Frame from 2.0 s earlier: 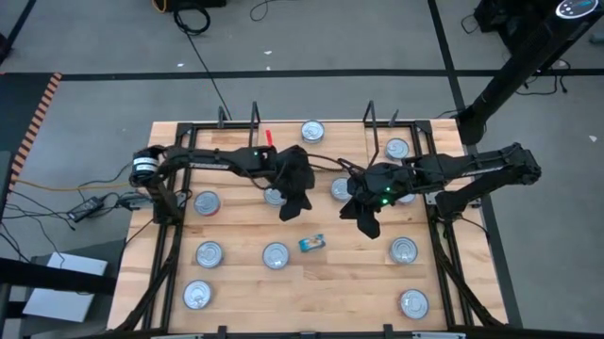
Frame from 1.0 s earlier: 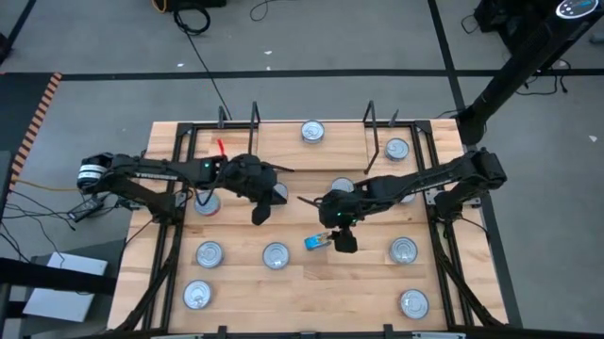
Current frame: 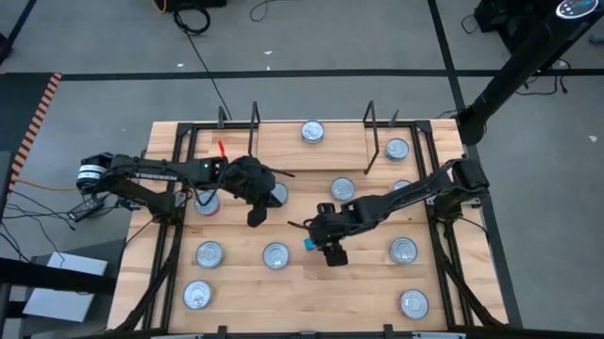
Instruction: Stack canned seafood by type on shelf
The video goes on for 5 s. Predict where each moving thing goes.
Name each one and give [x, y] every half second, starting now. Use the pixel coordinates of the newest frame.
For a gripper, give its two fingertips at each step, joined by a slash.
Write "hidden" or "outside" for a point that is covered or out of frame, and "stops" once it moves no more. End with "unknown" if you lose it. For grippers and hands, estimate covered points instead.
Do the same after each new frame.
blue-labelled seafood can: [318, 242] [319, 241] [325, 223] [327, 164] hidden [297, 133] [285, 143] [283, 147] stops
robot's left gripper: [281, 206]/[281, 206] [279, 207]/[279, 207] [288, 204]/[288, 204] [297, 191]/[297, 191] [296, 178]/[296, 178] [287, 170]/[287, 170] [283, 170]/[283, 170] stops
robot's right gripper: [319, 251]/[316, 234] [320, 249]/[317, 239] [326, 236]/[323, 226] [329, 168]/[329, 158] [331, 130]/[332, 121] [296, 139]/[296, 130] [283, 148]/[283, 139] [282, 158]/[283, 145] [286, 164]/[287, 154] [287, 167]/[287, 166] [291, 158]/[291, 158]

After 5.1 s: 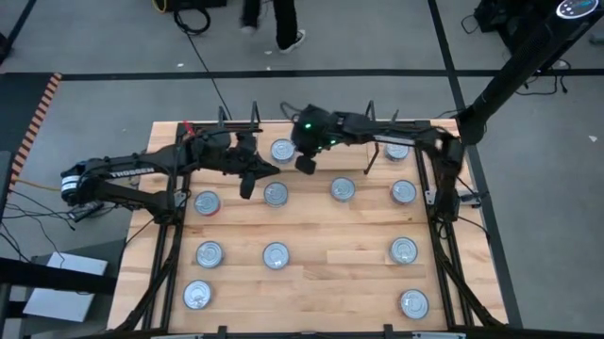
blue-labelled seafood can: [282, 151] [282, 150] [282, 149] [282, 148] [280, 146] [278, 138] [278, 137] [281, 134] stops
robot's left gripper: [279, 170]/[279, 170] [283, 159]/[283, 159] [288, 155]/[289, 155] [285, 151]/[285, 151] [283, 144]/[283, 144] [284, 134]/[284, 134] [281, 135]/[281, 135] [280, 134]/[280, 134] [283, 129]/[283, 129] [306, 119]/[306, 119] [334, 129]/[334, 129]
robot's right gripper: [296, 152]/[296, 152] [322, 155]/[322, 155] [338, 150]/[338, 150] [338, 150]/[339, 150] [339, 150]/[339, 149] [340, 149]/[340, 149] [339, 149]/[339, 149] [339, 149]/[339, 149] [339, 148]/[339, 148] [343, 146]/[344, 146] [339, 162]/[339, 162]

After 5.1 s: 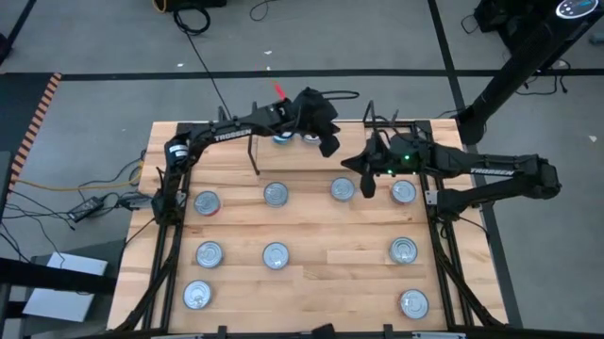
robot's left gripper: [339, 129]/[339, 129] [358, 140]/[358, 140] [364, 162]/[364, 162] [359, 174]/[359, 174] [342, 183]/[342, 183] [287, 195]/[287, 195] [260, 201]/[260, 201] [242, 206]/[242, 206] [217, 205]/[222, 208] [209, 207]/[215, 212] [209, 214]/[213, 218]
robot's right gripper: [342, 163]/[342, 163] [355, 167]/[355, 167] [360, 175]/[360, 175] [360, 177]/[360, 177] [367, 180]/[367, 180] [365, 183]/[365, 183] [364, 185]/[364, 185] stops

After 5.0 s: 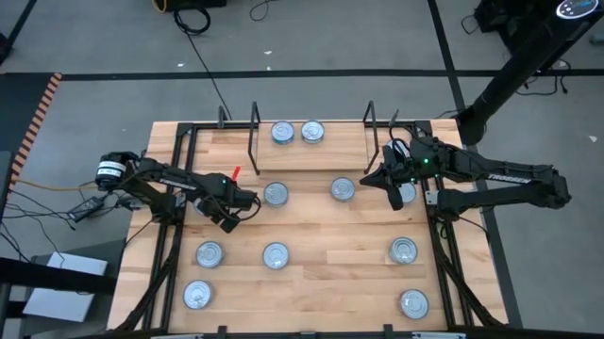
red-labelled seafood can: [207, 203] [215, 208] [236, 215] [257, 222] hidden hidden hidden hidden [277, 242] [307, 240] [326, 243]
robot's left gripper: [209, 214]/[213, 218] [223, 215]/[223, 215] [250, 211]/[250, 211] [268, 221]/[269, 224] [258, 230]/[259, 239] [258, 231]/[258, 239] [258, 233]/[257, 241] [258, 238]/[258, 238] [278, 243]/[278, 243] [308, 238]/[308, 238] [331, 241]/[331, 241]
robot's right gripper: [360, 183]/[360, 183] [360, 181]/[360, 181] [360, 182]/[360, 181] [360, 182]/[360, 181] [360, 182]/[360, 181] [360, 181]/[360, 180] [360, 178]/[360, 177] [360, 177]/[360, 176] [360, 177]/[360, 176] [361, 182]/[361, 180] [361, 197]/[361, 190]

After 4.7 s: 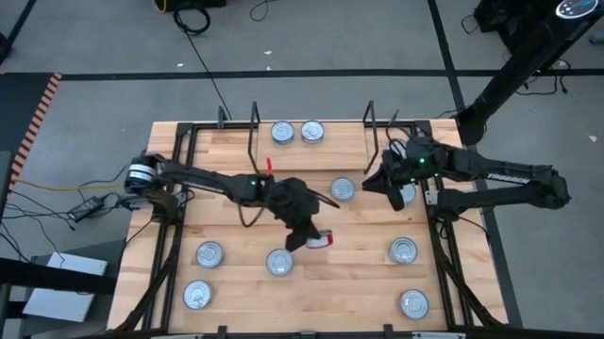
red-labelled seafood can: [319, 239] [330, 245] [332, 247] [334, 249] [334, 250] [331, 250] [328, 250] [328, 250] [328, 247] hidden hidden
robot's left gripper: [320, 238]/[320, 238] [332, 241]/[332, 241] [332, 236]/[332, 236] [334, 233]/[334, 233] [335, 228]/[335, 228] [324, 236]/[324, 236] [304, 240]/[304, 240] [300, 246]/[300, 246] [301, 245]/[301, 245] [302, 242]/[302, 242] [308, 222]/[308, 222]
robot's right gripper: [362, 190]/[362, 185] [360, 199]/[360, 191] [360, 199]/[361, 191] [361, 200]/[361, 192] [361, 209]/[361, 199] [349, 229]/[349, 215] [336, 252]/[337, 233] [334, 261]/[334, 241] [331, 254]/[331, 242] [336, 210]/[336, 200] [336, 139]/[336, 130]

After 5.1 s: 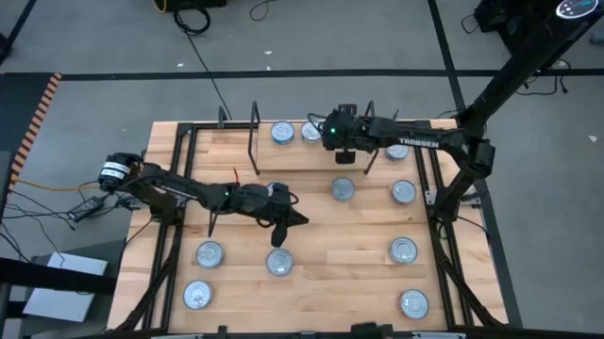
robot's left gripper: [308, 220]/[308, 220] [308, 217]/[308, 217] [308, 218]/[308, 218] [308, 219]/[308, 219] [308, 219]/[308, 219] [307, 219]/[307, 219] [307, 219]/[307, 219] [307, 219]/[307, 219] [307, 219]/[307, 219] [305, 215]/[305, 215] [288, 221]/[288, 221]
robot's right gripper: [337, 136]/[338, 127] [345, 135]/[345, 126] [343, 142]/[343, 131] [339, 145]/[341, 135] [332, 135]/[333, 134] [341, 138]/[341, 138] [346, 138]/[346, 138] [342, 134]/[342, 133] [339, 135]/[339, 135] [328, 125]/[328, 125] [314, 171]/[314, 171]

